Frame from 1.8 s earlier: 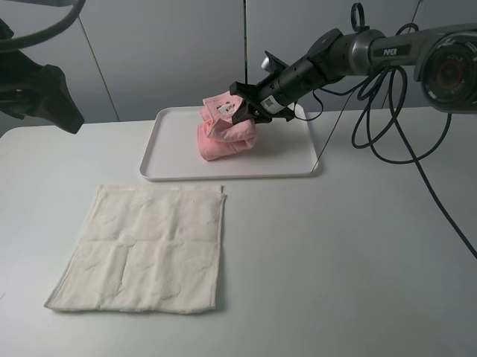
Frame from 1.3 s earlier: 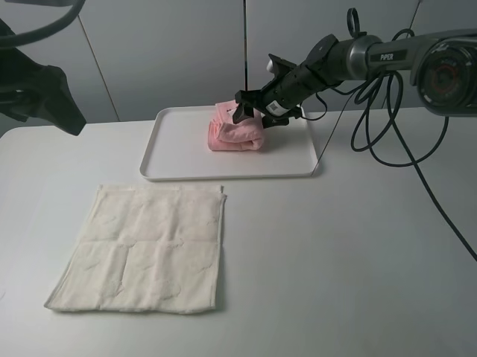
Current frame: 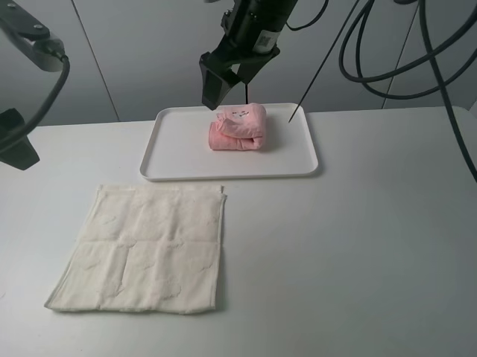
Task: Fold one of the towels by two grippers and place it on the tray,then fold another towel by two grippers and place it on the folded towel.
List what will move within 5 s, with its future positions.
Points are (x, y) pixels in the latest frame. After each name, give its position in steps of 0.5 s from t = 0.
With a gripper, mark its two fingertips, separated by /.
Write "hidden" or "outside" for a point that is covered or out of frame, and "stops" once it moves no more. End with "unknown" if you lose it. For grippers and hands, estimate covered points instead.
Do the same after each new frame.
left gripper: (28, 167)/(0, 152) outside outside outside outside outside (52, 292)/(35, 319) (57, 294)/(39, 321) (60, 296)/(43, 322) (58, 298)/(47, 316) (57, 303)/(53, 309)
right gripper: (209, 108)/(243, 83) (228, 181)/(248, 163) (243, 250)/(251, 235) (243, 292)/(249, 273) (232, 302)/(237, 281) (222, 313)/(226, 289) (213, 324)/(217, 296) (209, 337)/(213, 302) (211, 338)/(214, 303) (208, 335)/(212, 302) (205, 332)/(209, 303)

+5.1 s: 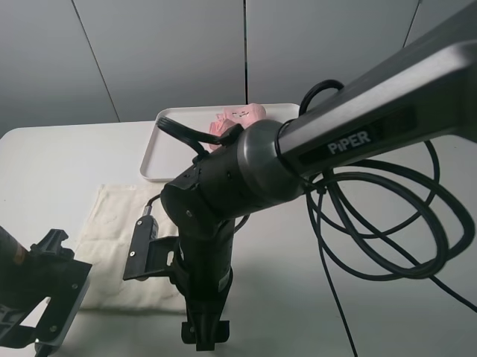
cream towel: (145, 250) (146, 251) (147, 253) (149, 255) (150, 257) (152, 258) (160, 247) (170, 232) (175, 224) (177, 219) (180, 219)
left gripper: (57, 303)/(54, 307) (57, 303)/(54, 307) (57, 303)/(54, 307) (59, 300)/(56, 304) (63, 296)/(60, 300) (67, 284)/(64, 288) (76, 264)/(73, 268) (88, 240)/(87, 245) (97, 222)/(96, 227) (106, 206)/(104, 211) (113, 189)/(123, 214)
right gripper: (205, 331)/(209, 303) (205, 322)/(208, 305) (206, 313)/(207, 306) (204, 312)/(206, 307) (202, 312)/(204, 308) (201, 306)/(203, 302) (212, 279)/(214, 275) (220, 255)/(222, 252) (225, 241)/(227, 237) (232, 226)/(234, 223) (221, 239)/(243, 210)

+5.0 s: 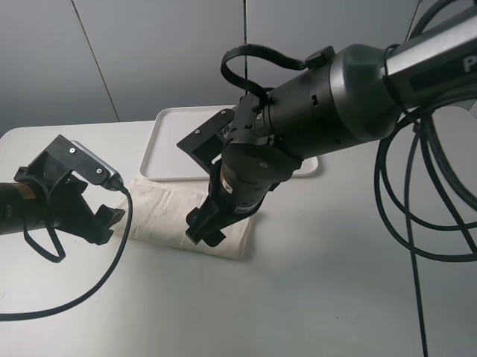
left gripper: (113, 189)/(123, 214) (112, 193)/(97, 202) (112, 202)/(78, 200) (115, 210)/(75, 205) (118, 210)/(80, 204) (120, 212)/(82, 205) (123, 213)/(85, 205) stops
right gripper: (221, 239)/(243, 210) (239, 227)/(287, 197) (250, 222)/(310, 193) (251, 226)/(307, 200) (250, 229)/(304, 205) (251, 232)/(304, 207) (253, 236)/(304, 210) (236, 229)/(291, 208) (224, 226)/(278, 209) (224, 232)/(268, 220) (224, 238)/(257, 230)

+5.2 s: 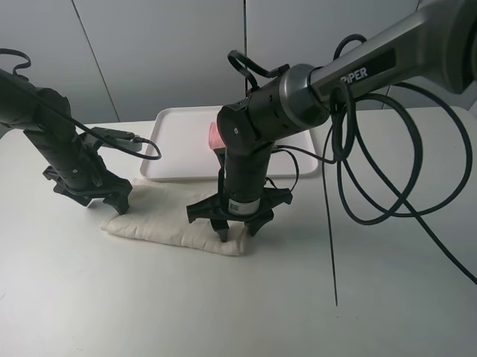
cream towel: (180, 218) (178, 216) (177, 213) (169, 210) (162, 208) (152, 211) (148, 211) (147, 211) stops
left gripper: (123, 213)/(86, 206) (123, 213)/(86, 206) (123, 213)/(86, 206) (123, 213)/(86, 206) (123, 213)/(86, 206) (123, 213)/(86, 206) (123, 213)/(86, 206) (124, 213)/(86, 207) (123, 213)/(86, 207) (121, 208)/(83, 201) (109, 185)/(66, 177)
right gripper: (224, 241)/(252, 235) (226, 236)/(245, 231) (229, 231)/(238, 226) (216, 213)/(225, 208) (200, 205)/(208, 201) (176, 210)/(185, 206) (155, 208)/(164, 206) (139, 205)/(148, 203) (134, 202)/(142, 202) stops

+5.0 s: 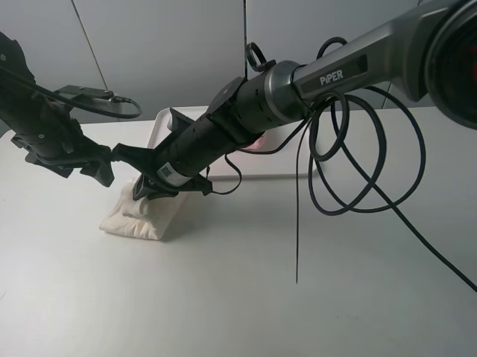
cream towel: (144, 210) (143, 210) (142, 210) (142, 209) (142, 209) (138, 210) (133, 215) (147, 189) (181, 132) (216, 75) (223, 85)
left gripper: (109, 185)/(66, 177) (92, 173)/(46, 163) (87, 175)/(41, 166) (74, 174)/(23, 164) outside outside outside outside outside outside outside
right gripper: (135, 199)/(142, 199) (115, 185)/(146, 196) (121, 193)/(155, 201) (148, 190)/(183, 198) (149, 183)/(189, 193) (146, 195)/(179, 205) (148, 205)/(164, 209) (166, 178)/(172, 179) (196, 118)/(201, 121) (226, 58)/(231, 62) (233, 71)/(238, 75)

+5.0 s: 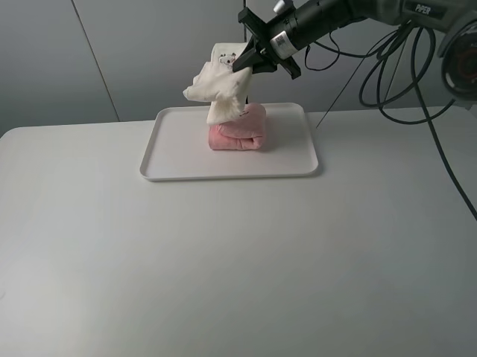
cream towel: (223, 83) (230, 109) (232, 118) stops
right gripper: (233, 68)/(237, 72) (240, 99)/(244, 102) (237, 108)/(263, 118) (254, 84)/(291, 86) outside (373, 60)/(441, 39) outside outside outside outside outside

